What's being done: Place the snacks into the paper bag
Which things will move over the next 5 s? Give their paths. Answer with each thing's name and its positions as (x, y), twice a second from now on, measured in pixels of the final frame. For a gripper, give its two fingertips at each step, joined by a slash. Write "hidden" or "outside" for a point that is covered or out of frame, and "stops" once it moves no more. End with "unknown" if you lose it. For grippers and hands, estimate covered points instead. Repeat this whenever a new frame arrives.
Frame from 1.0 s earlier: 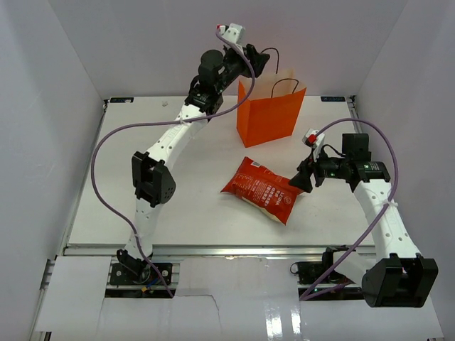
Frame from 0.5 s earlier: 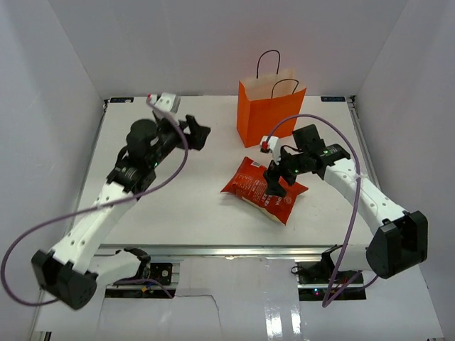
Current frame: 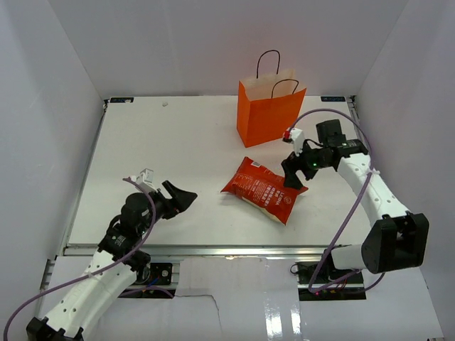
red snack bag: (262, 190) (262, 190) (262, 190) (258, 189) (258, 188) (259, 186) (263, 177) (261, 159) (262, 88) (272, 49) (292, 41)
robot's left gripper: (182, 200)/(196, 194) (194, 204)/(208, 197) (194, 203)/(207, 197) (193, 202)/(206, 197) (193, 203)/(207, 197) (193, 203)/(207, 197) (194, 202)/(207, 196) (193, 197)/(207, 193) (191, 192)/(204, 189) stops
robot's right gripper: (283, 185)/(296, 169) (293, 192)/(306, 186) (285, 199)/(297, 196) (281, 201)/(292, 201) (280, 199)/(291, 199) (284, 193)/(287, 193) (286, 187)/(286, 187) (287, 174)/(287, 174) (294, 91)/(294, 91) (305, 49)/(305, 49) (325, 44)/(326, 44)

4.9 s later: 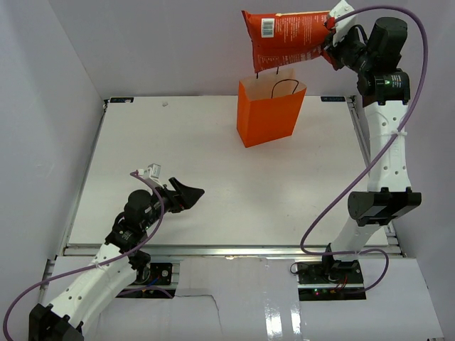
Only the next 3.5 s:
red snack bag: (290, 39) (298, 50) (305, 62) (299, 67) (289, 70) (275, 98) stops
robot's left gripper: (189, 193)/(203, 190) (189, 192)/(202, 189) (189, 193)/(203, 190) (190, 194)/(203, 191) (190, 194)/(203, 191) (190, 195)/(204, 192) (188, 192)/(203, 190) (176, 173)/(195, 174)
robot's right gripper: (322, 43)/(323, 43) (333, 52)/(333, 52) (338, 63)/(339, 63) (330, 64)/(331, 62) (320, 63)/(323, 59) (312, 60)/(322, 46) (293, 113)/(312, 92) (302, 174)/(324, 167)

